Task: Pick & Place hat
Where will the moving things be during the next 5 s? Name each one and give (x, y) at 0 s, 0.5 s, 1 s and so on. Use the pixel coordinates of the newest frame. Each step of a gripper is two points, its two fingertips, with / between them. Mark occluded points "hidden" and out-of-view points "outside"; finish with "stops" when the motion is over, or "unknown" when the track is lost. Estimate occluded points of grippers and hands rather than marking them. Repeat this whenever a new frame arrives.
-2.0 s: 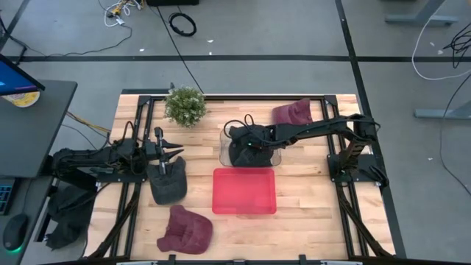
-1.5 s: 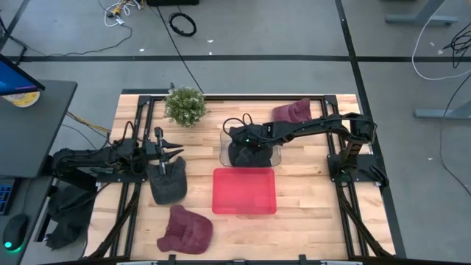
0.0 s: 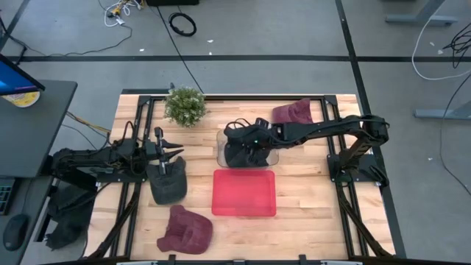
red plastic tray: (244, 193) (244, 193) (244, 193) (244, 193) (244, 193) (244, 194) (244, 194) (244, 195) (244, 195) (244, 199) (244, 203)
robot's right gripper: (242, 147)/(246, 137) (238, 142)/(240, 132) (237, 142)/(237, 141) (237, 143)/(237, 143) (241, 145)/(241, 145) (242, 144)/(242, 144) (240, 147)/(241, 145) (240, 136)/(243, 130) (250, 140)/(252, 137) (253, 144)/(253, 144) (252, 144)/(252, 144)

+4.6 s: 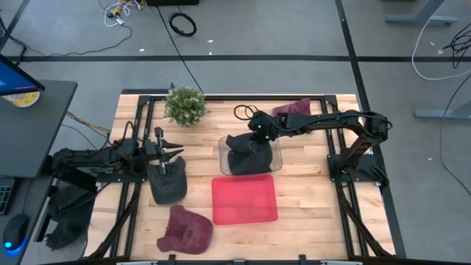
maroon cap: (293, 116) (293, 116) (293, 116) (293, 116) (293, 116) (293, 116) (293, 116) (293, 116) (293, 116) (291, 114) (280, 109)
robot's right gripper: (253, 145)/(253, 144) (253, 143)/(253, 143) (252, 140)/(252, 139) (255, 131)/(255, 130) (290, 116)/(290, 116) (294, 118)/(295, 118) (291, 117)/(295, 114) (292, 118)/(302, 115) (288, 120)/(296, 117) (291, 116)/(292, 116) (281, 110)/(281, 110)

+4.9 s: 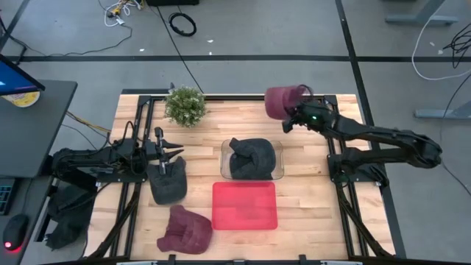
maroon cap: (285, 103) (262, 130) (259, 142) (257, 155) (251, 178) (249, 189) (246, 197) (244, 200) stops
robot's right gripper: (285, 108)/(285, 108) (271, 138)/(271, 138) (272, 145)/(272, 145) (268, 160)/(268, 160) (257, 188)/(257, 188) (249, 203)/(249, 203) (244, 205)/(244, 205) (241, 208)/(241, 208) (241, 209)/(242, 207) (239, 217)/(244, 211) (236, 205)/(241, 199)

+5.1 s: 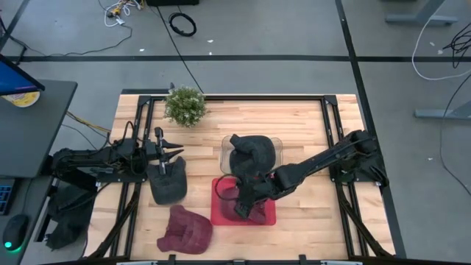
robot's right gripper: (236, 202)/(240, 195) (235, 191)/(236, 182) (238, 173)/(236, 164) (257, 147)/(258, 138) (285, 109)/(289, 102) (309, 106)/(313, 99) (323, 119)/(324, 110) (323, 126)/(324, 117) (305, 129)/(308, 122) (298, 131)/(303, 124) (300, 129)/(304, 122)

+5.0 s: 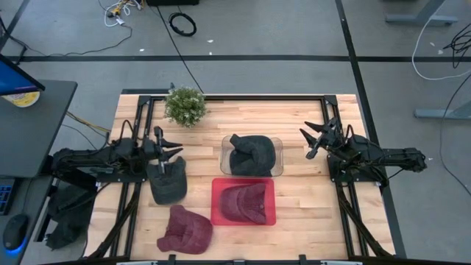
robot's left gripper: (182, 145)/(182, 148) (170, 136)/(171, 139) (131, 139)/(129, 142) (114, 158)/(111, 161) (120, 230)/(116, 232) (187, 246)/(184, 250) (204, 246)/(202, 250) (190, 234)/(192, 238) (183, 238)/(185, 241) (180, 234)/(187, 244) (190, 241)/(190, 242)

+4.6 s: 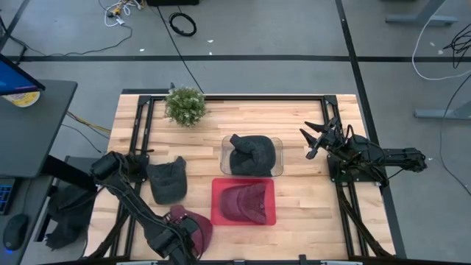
maroon cap: (186, 231) (191, 234) (207, 224) (221, 215) (235, 207) (244, 202) stops
robot's left gripper: (182, 234)/(188, 244) (190, 243)/(190, 243) (204, 232)/(204, 232) (235, 208)/(235, 208) (243, 203)/(244, 204) (242, 198)/(247, 206) (236, 199)/(239, 208) (244, 199)/(247, 207) (243, 204)/(246, 213) (222, 190)/(225, 199) (204, 188)/(207, 197)

